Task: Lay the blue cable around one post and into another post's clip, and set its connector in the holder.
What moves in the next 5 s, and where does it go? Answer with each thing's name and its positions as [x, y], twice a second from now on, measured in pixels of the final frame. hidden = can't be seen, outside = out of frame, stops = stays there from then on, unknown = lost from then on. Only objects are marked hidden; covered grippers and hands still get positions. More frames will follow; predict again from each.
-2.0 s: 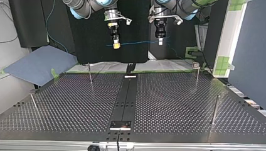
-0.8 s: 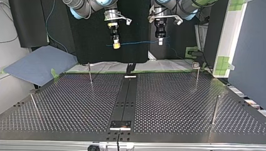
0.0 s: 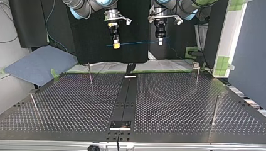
blue cable: [150, 42] [150, 42] [150, 42] [150, 42] [150, 42] [149, 42] [149, 41] [149, 41] [149, 42] [148, 47] [148, 55]
robot's left gripper: [160, 44] [160, 44] [160, 44] [160, 44] [160, 44] [160, 44] [160, 42] [160, 42] [160, 42] [161, 46] [163, 55]
robot's right gripper: [117, 46] [117, 46] [117, 46] [117, 46] [117, 46] [117, 46] [116, 46] [117, 46] [118, 46] [116, 51] [116, 62]

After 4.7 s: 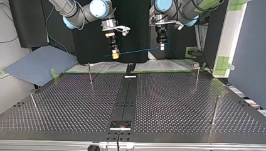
blue cable: [148, 50] [147, 59] [148, 64] [157, 72] [171, 77] [185, 81] [191, 84] [195, 90] [201, 98] [203, 106] [202, 109]
robot's left gripper: [162, 49] [165, 58] [172, 66] [186, 78] [204, 86] [241, 93] [246, 93] [248, 101] [255, 113] [252, 124] [250, 124]
robot's right gripper: [116, 55] [115, 66] [112, 69] [116, 73] [125, 75] [128, 78] [132, 83] [137, 89] [142, 93] [143, 99] [144, 109]

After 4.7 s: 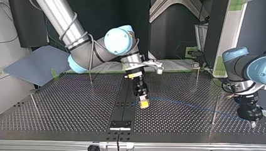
blue cable: [205, 109] [201, 109] [197, 109] [193, 108] [191, 108] [189, 109] [187, 108] [184, 106] [180, 104] [175, 103] [172, 99]
robot's left gripper: [252, 125] [245, 123] [235, 117] [232, 115] [233, 112] [229, 113] [225, 109] [223, 109] [221, 110] stops
robot's right gripper: [144, 102] [141, 112] [137, 108] [131, 103] [127, 101] [122, 99] [117, 92] [108, 89] [98, 83] [83, 77] [73, 69]

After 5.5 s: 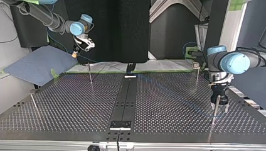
robot's left gripper: [220, 110] [220, 110] [220, 110] [219, 110] [219, 110] [219, 110] [218, 110] [218, 105] [216, 99] [218, 89] [221, 84]
robot's right gripper: [76, 55] [77, 48] [71, 53] [65, 54] [70, 52] [69, 54] [72, 55] [72, 55] [73, 55] stops

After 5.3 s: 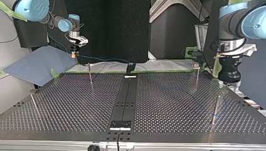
robot's left gripper: [229, 89] [241, 95] [220, 100] [210, 102] [209, 90] [219, 86] [228, 80] [233, 85] [233, 85] [229, 85] [203, 79]

